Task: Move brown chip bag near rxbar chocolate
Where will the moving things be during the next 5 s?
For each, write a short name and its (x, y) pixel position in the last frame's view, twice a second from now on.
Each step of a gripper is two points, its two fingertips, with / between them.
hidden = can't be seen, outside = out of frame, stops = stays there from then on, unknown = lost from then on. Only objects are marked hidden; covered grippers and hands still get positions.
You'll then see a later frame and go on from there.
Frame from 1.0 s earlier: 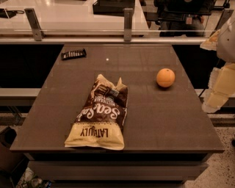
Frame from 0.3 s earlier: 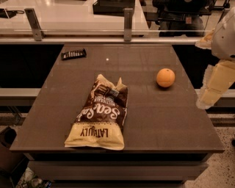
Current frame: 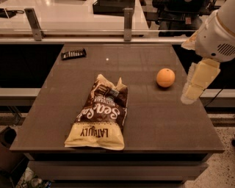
brown chip bag: (101, 116) (101, 116) (101, 116) (101, 116) (101, 116) (101, 116) (101, 116) (98, 116) (96, 115) stops
robot gripper with tan fingers: (186, 102)/(183, 46) (160, 103)/(159, 52) (138, 109)/(140, 61) (128, 115)/(130, 66) (117, 120)/(120, 71) (109, 126)/(112, 76) (106, 132)/(108, 82) (103, 131)/(106, 90) (102, 126)/(105, 103) (102, 125)/(104, 106) (103, 123)/(105, 105)

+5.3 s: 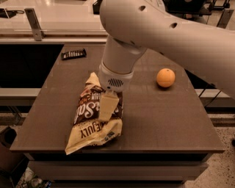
brown chip bag: (97, 113) (104, 95) (112, 76) (113, 54) (111, 37) (110, 36) (109, 34) (108, 33) (106, 35) stops
robot gripper with tan fingers: (103, 122)/(105, 104) (111, 102)/(113, 85) (119, 82)/(120, 66) (120, 60)/(120, 46) (119, 43)/(119, 30) (116, 42)/(116, 30) (113, 41)/(114, 29) (111, 40)/(111, 30) (108, 41)/(109, 31) stops

